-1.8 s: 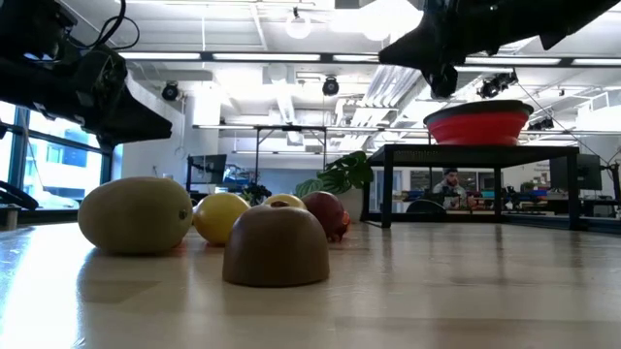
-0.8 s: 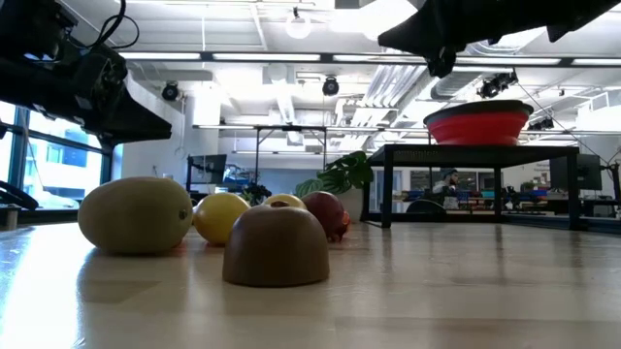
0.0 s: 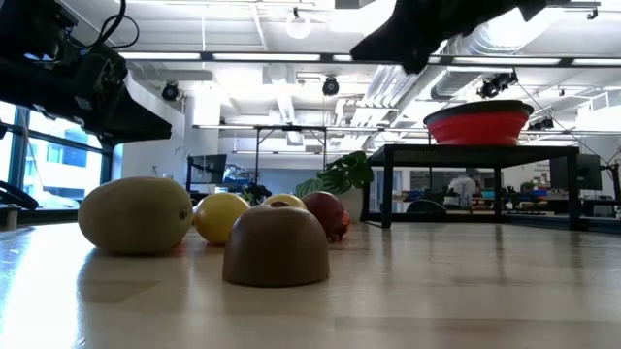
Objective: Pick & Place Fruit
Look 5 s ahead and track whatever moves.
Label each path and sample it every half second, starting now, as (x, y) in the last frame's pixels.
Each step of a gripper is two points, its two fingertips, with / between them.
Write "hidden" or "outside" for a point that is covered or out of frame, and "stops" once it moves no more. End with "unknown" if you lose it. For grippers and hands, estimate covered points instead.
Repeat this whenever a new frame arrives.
dark red pomegranate: (320, 216) (320, 216) (320, 216) (316, 216) (305, 216) (299, 216) (307, 216) stops
yellow lemon: (222, 219) (222, 219) (222, 219) (219, 219) (212, 219) (204, 219) stops
pale yellow round fruit: (283, 218) (283, 218) (283, 218) (279, 218) (268, 218) (255, 217) (259, 217) (261, 217) (264, 217) (268, 217) (269, 217)
robot's right gripper: (350, 57)/(350, 57) (338, 151)/(338, 151) (340, 170)/(342, 173) (339, 203)/(342, 202) (336, 211)/(338, 212) (325, 227)/(329, 225) stops

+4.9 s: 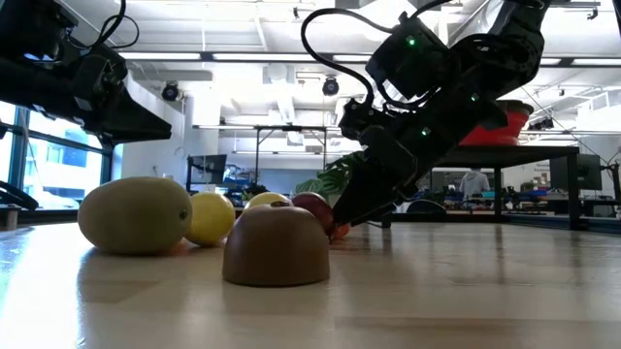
small red fruit: (337, 224) (337, 218) (342, 198) (363, 123) (398, 85) (430, 60) (445, 80) hidden hidden hidden hidden
robot's right gripper: (324, 225)/(331, 227) (325, 225)/(330, 227) (325, 201)/(330, 204) (350, 123)/(355, 128) (383, 66)/(389, 71) (428, 59)/(438, 59) (444, 91)/(455, 87) (447, 107)/(461, 101) (438, 102)/(457, 97) (412, 63)/(425, 66) (381, 36)/(386, 48)

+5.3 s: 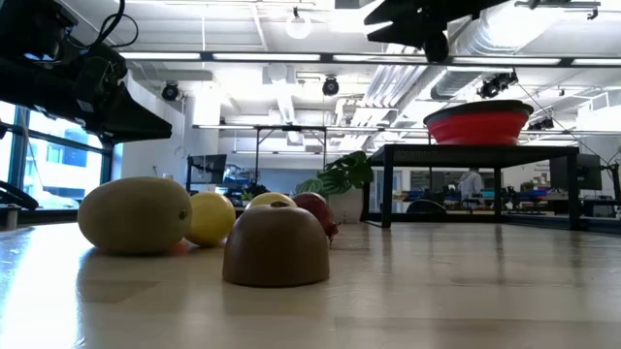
robot's right gripper: (363, 23)/(367, 35) (359, 21)/(360, 31) (360, 8)/(360, 18) (334, 37)/(334, 47) (315, 86)/(317, 93) (320, 85)/(321, 93) (338, 82)/(338, 89) (328, 72)/(330, 79) (326, 67)/(328, 74) (325, 52)/(327, 58) (319, 36)/(320, 36)

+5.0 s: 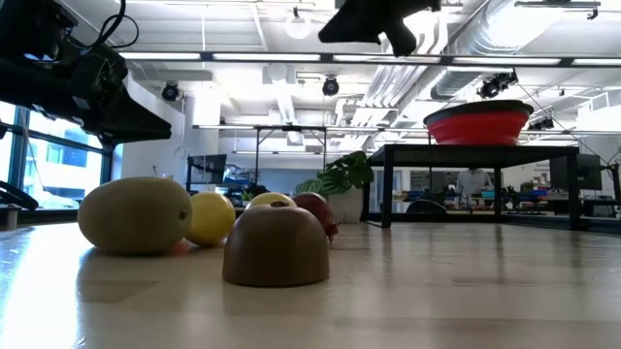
robot's right gripper: (319, 36)/(320, 36) (295, 83)/(295, 83) (297, 110)/(297, 110) (294, 112)/(298, 114) (287, 106)/(280, 99) (282, 92)/(267, 90) (286, 137)/(264, 119) (276, 136)/(252, 121) (312, 162)/(277, 152) (314, 200)/(276, 188) (311, 208)/(276, 195)

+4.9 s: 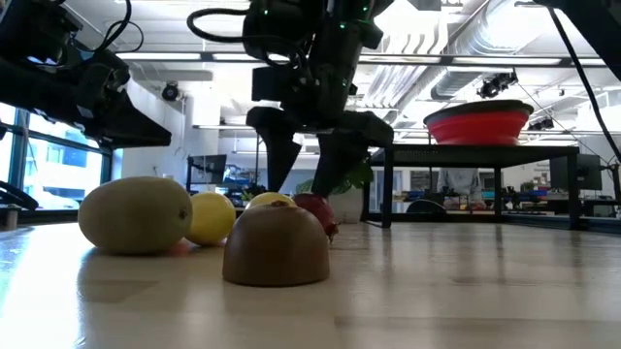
robot's right gripper: (311, 204)/(275, 192) (315, 217)/(280, 205) (296, 215)/(267, 202) (298, 227)/(269, 215) (294, 226)/(273, 217) (291, 225)/(273, 217) (285, 222)/(271, 218) (277, 219)/(265, 215) (277, 219)/(266, 216) (272, 218)/(262, 214) (271, 217)/(263, 213)

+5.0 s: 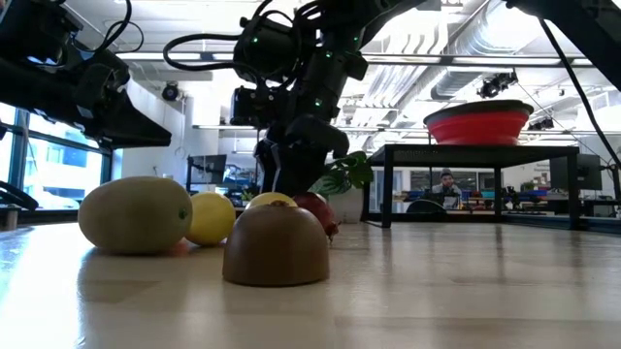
small orange-brown fruit: hidden hidden (349, 84) (387, 69) (421, 80) hidden hidden hidden hidden hidden hidden
robot's right gripper: (270, 217)/(262, 214) (279, 153)/(274, 151) (329, 89)/(330, 90) (380, 64)/(388, 62) (413, 82)/(426, 79) (440, 91)/(451, 88) (423, 86)/(427, 86) (386, 87)/(386, 87) (339, 75)/(340, 75) (335, 20)/(335, 20) (331, 3)/(331, 3)

